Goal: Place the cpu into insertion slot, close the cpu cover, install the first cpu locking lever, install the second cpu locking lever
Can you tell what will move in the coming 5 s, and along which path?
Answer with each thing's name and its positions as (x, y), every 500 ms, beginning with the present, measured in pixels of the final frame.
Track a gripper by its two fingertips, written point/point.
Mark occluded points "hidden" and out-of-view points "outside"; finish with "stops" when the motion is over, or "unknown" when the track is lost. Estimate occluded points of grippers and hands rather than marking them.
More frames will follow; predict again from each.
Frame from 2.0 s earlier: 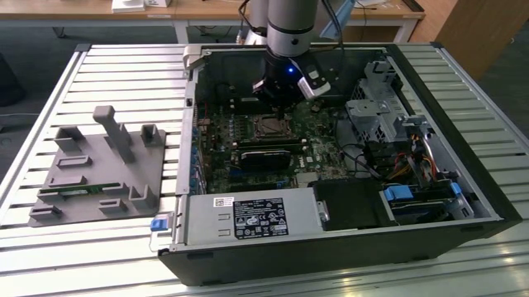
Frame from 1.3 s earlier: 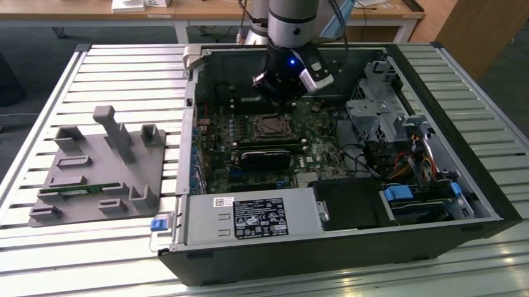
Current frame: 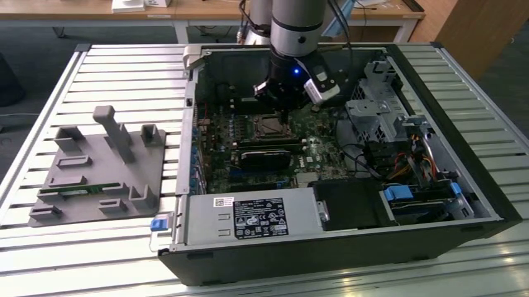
metal cpu locking lever: (283, 130) (283, 130) (281, 130) (278, 130) (276, 131) (275, 132) (274, 133) stops
gripper: (282, 126)/(282, 126) (283, 131)/(283, 131) (281, 135)/(281, 135) (272, 136)/(271, 136) (270, 135)/(270, 135) (265, 137)/(265, 137) (264, 140)/(264, 140) (264, 143)/(263, 143) stops

